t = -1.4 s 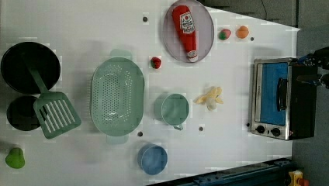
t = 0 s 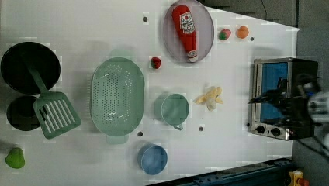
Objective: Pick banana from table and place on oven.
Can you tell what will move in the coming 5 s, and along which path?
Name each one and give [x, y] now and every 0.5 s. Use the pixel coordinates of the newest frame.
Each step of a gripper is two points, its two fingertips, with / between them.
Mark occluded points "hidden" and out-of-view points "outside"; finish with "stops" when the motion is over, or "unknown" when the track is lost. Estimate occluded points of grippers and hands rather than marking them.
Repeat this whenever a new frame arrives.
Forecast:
peeled toy banana: [210, 98] [210, 98] [210, 99] [210, 103] [212, 101] [224, 97] [275, 103] [316, 102] [320, 104] [317, 112] [309, 108]
robot gripper: [248, 102]/[261, 122] [231, 89]/[242, 106] [213, 91]/[225, 108] [204, 97]/[215, 110] [211, 98]/[217, 104] [223, 93]/[229, 100] [274, 97]/[285, 107] [317, 96]/[327, 105] [320, 98]/[327, 107] [316, 107]/[326, 116] [314, 103]/[325, 113]

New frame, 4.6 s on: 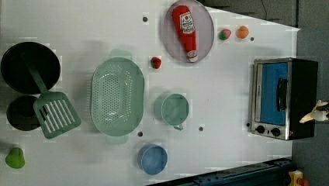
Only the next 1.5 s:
peeled toy banana: [316, 113] [308, 107] [311, 105] [313, 105]
robot gripper: [315, 108]/[325, 117] [314, 102]/[325, 112] [315, 95]/[327, 112] [316, 81]/[327, 101]

